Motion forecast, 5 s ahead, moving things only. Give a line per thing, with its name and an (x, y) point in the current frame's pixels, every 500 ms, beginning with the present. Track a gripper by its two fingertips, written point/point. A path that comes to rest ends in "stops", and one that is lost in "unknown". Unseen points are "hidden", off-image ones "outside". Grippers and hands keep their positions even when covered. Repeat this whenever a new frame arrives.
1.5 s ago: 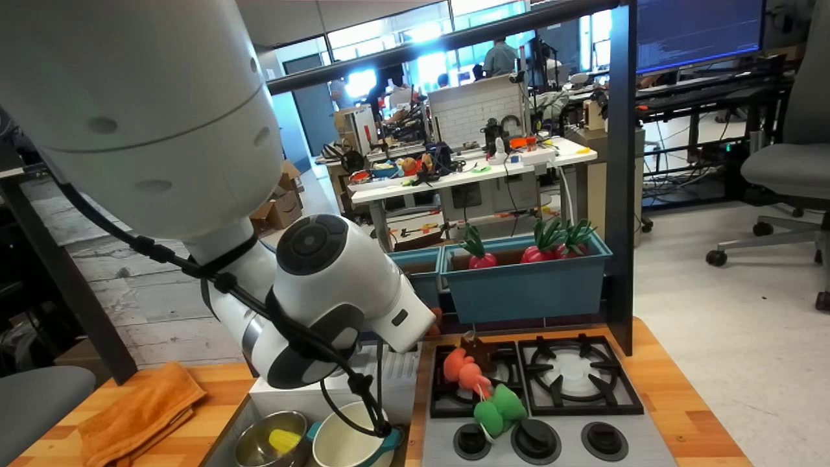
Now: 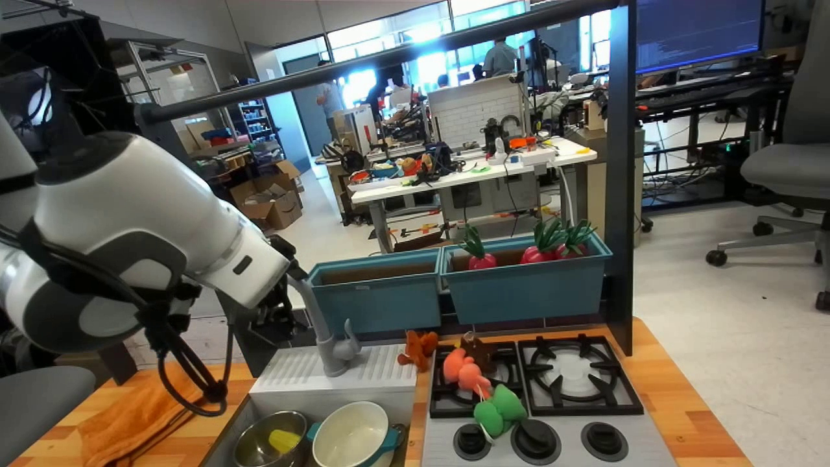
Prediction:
gripper: (302, 330)/(302, 281) (202, 313)/(203, 262) (153, 337)/(160, 287) (108, 326)/(130, 280) (27, 371)/(54, 321) outside outside (72, 346)/(36, 341) (127, 342)/(88, 343) (116, 340)/(84, 349) (157, 382)/(131, 389)

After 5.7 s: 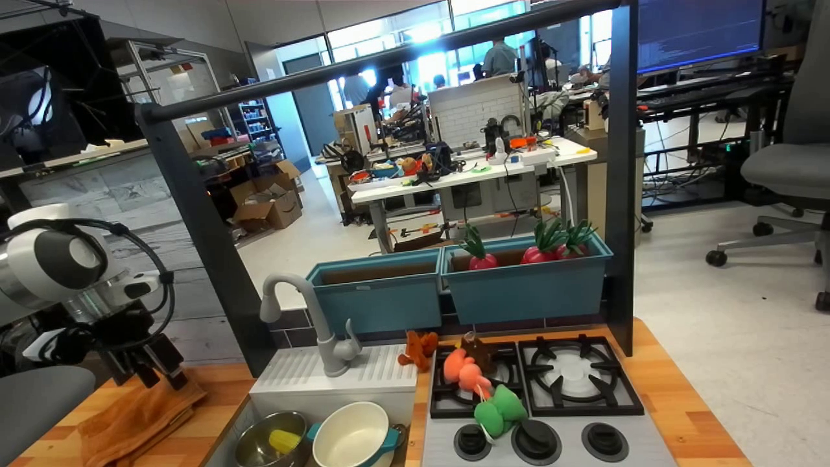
orange cloth: (140, 416) (136, 419) (129, 421) (98, 428) (81, 429) (126, 420) (137, 417) (62, 430) (137, 423) (142, 431) (99, 432)
gripper: (183, 385)/(157, 384) (164, 415)/(144, 408) (162, 422)/(141, 416) (134, 436)/(113, 432) (127, 434)/(111, 426) (214, 416)/(210, 400) (166, 421)/(158, 406) (105, 443)/(92, 430) (168, 442)/(165, 424) (169, 455)/(168, 436) (121, 454)/(114, 439)

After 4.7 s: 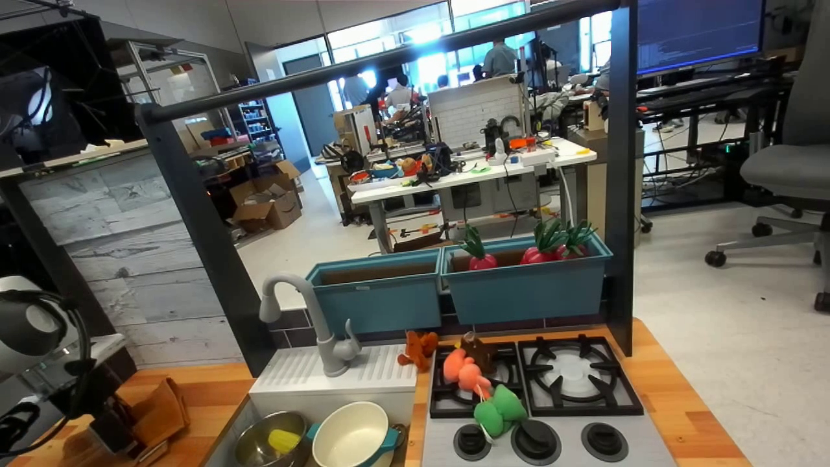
orange cloth: (119, 433) (97, 431) (189, 423) (162, 423) (134, 423) (113, 423) (117, 422) (83, 434) (107, 429) (161, 412) (163, 409)
gripper: (148, 456)/(146, 438) (127, 453)/(121, 437) (212, 445)/(216, 421) (178, 438)/(177, 421) (83, 452)/(73, 440) (169, 426)/(168, 412) (189, 421)/(188, 407) (85, 452)/(74, 449) (123, 440)/(122, 432) (186, 400)/(188, 391) (112, 334)/(108, 334)

